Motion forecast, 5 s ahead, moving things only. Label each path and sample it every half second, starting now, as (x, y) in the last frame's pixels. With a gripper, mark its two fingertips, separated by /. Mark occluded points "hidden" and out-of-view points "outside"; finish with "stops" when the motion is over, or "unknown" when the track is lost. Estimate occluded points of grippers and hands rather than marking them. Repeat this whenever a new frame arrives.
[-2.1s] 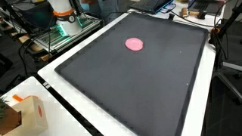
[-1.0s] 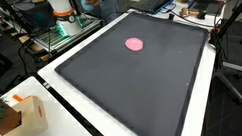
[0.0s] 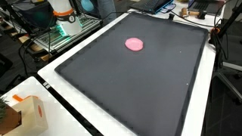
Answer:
blue water balloon: (87, 5) (87, 5) (87, 5) (91, 5) (104, 7) (117, 12) (124, 19) (130, 26) (135, 32) (138, 35) (141, 34)
gripper: outside outside outside outside outside (111, 7)/outside (121, 17)/(122, 7) (125, 27)/(126, 17) (128, 32)/(130, 23) (133, 33)/(134, 24) (137, 31)/(137, 23)

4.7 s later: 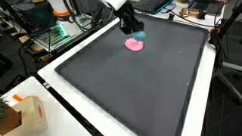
blue water balloon: (139, 35) (142, 34) (143, 32) (145, 30) (145, 29) (147, 28) (146, 23) (145, 22) (146, 24) (145, 24) (143, 24)
gripper: (134, 33)/(135, 24) (139, 29)/(139, 22) (144, 25)/(143, 20) (146, 21)/(145, 17) (146, 19)/(145, 16) (149, 16)/(147, 14) (149, 8)/(148, 8) (148, 6)/(147, 7) (150, 9)/(149, 10) (149, 9)/(149, 12) (149, 10)/(148, 12)

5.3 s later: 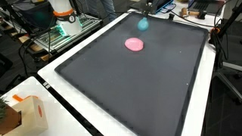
blue water balloon: (143, 25) (141, 25) (142, 25) (143, 23) (144, 19) (146, 14) (141, 11) (138, 10) (138, 10) (137, 15) (133, 21)
gripper: (149, 11)/(148, 13) (148, 13)/(146, 14) (148, 13)/(146, 14) (150, 10)/(149, 11) (152, 5)/(151, 4) (150, 0)/outside outside outside outside (137, 6)/outside (131, 19)/(132, 10)

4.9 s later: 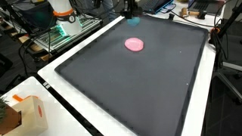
blue water balloon: (133, 20) (132, 23) hidden hidden (134, 38) (134, 39) (133, 39) (134, 39) (134, 39) (134, 39) (137, 35)
gripper: (131, 18)/(133, 9) (128, 25)/(130, 16) (129, 31)/(131, 22) (128, 39)/(132, 30) (129, 41)/(133, 33) (128, 43)/(132, 34) (127, 44)/(131, 35) (127, 44)/(131, 36) (127, 43)/(132, 36) (128, 42)/(132, 34) (131, 38)/(135, 29)

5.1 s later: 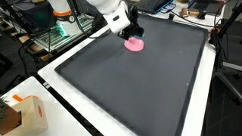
blue water balloon: (138, 34) (141, 24) (140, 15) (137, 17) (133, 19) (134, 19) (130, 27) (127, 38) (123, 43) (122, 44) (122, 45)
gripper: (132, 36)/(136, 27) (136, 21)/(140, 12) (138, 6)/outside (136, 3)/outside (136, 5)/(138, 3) (137, 6)/(139, 4) (131, 19)/(135, 14) (124, 35)/(128, 27) (120, 43)/(124, 34) (116, 45)/(121, 37) (116, 46)/(120, 37)

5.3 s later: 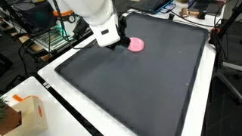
blue water balloon: (121, 45) (130, 40) (137, 36) (140, 33) (142, 30) (144, 29) (145, 27) (145, 27) (144, 28) (143, 29) (142, 29)
gripper: (118, 45)/(123, 36) (127, 40)/(133, 31) (137, 33)/(141, 25) (145, 25)/(147, 21) (150, 21)/(150, 19) (151, 20)/(150, 18) (153, 16)/(152, 15) (154, 14)/(152, 15) (152, 14)/(150, 17) (149, 15)/(148, 19) (148, 15)/(147, 19)

